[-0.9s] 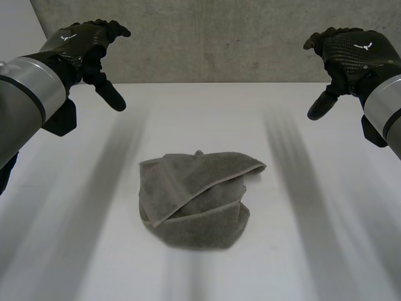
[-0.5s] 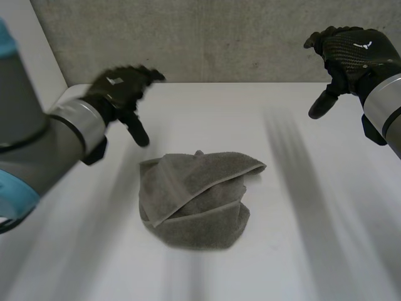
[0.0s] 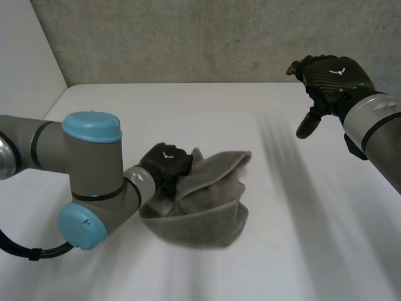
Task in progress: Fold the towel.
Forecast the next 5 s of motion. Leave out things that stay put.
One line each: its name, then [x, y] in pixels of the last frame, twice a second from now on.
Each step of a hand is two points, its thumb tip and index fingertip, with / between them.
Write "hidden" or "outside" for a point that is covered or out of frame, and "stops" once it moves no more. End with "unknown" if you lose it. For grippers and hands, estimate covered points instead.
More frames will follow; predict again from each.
gray towel: [195, 199] [198, 148] [200, 97] [202, 46] [218, 128] [227, 178] [225, 178] [224, 178] [224, 177] [225, 172] [227, 165]
left hand: [170, 195]/[188, 169] [147, 134]/[164, 115] [124, 73]/[141, 60] [100, 13]/[117, 5] [125, 122]/[142, 85] [142, 200]/[161, 144] [147, 224]/[171, 169] [152, 219]/[176, 166] [158, 219]/[181, 167] [162, 206]/[181, 162] [153, 164]/[162, 138]
right hand: [300, 136]/[288, 73] [293, 103]/[281, 53] [287, 70]/[274, 33] [280, 36]/[266, 13] [294, 117]/[279, 79] [305, 184]/[289, 144] [306, 217]/[290, 189] [302, 208]/[292, 190] [305, 193]/[298, 184] [324, 163]/[320, 156] [329, 148]/[323, 139]

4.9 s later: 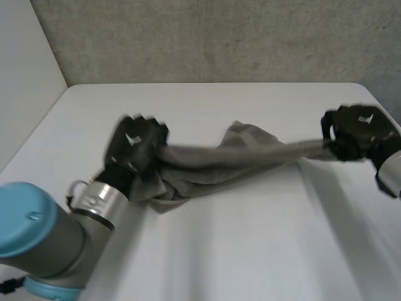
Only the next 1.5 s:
gray towel: [226, 164] [232, 169] [212, 107] [204, 120]
left hand: [157, 168]/[165, 142] [140, 147]/[149, 126] [121, 88]/[131, 70] [123, 136]/[133, 117]
right hand: [332, 149]/[327, 140] [319, 143]/[306, 132] [319, 95]/[304, 79] [305, 152]/[290, 135]

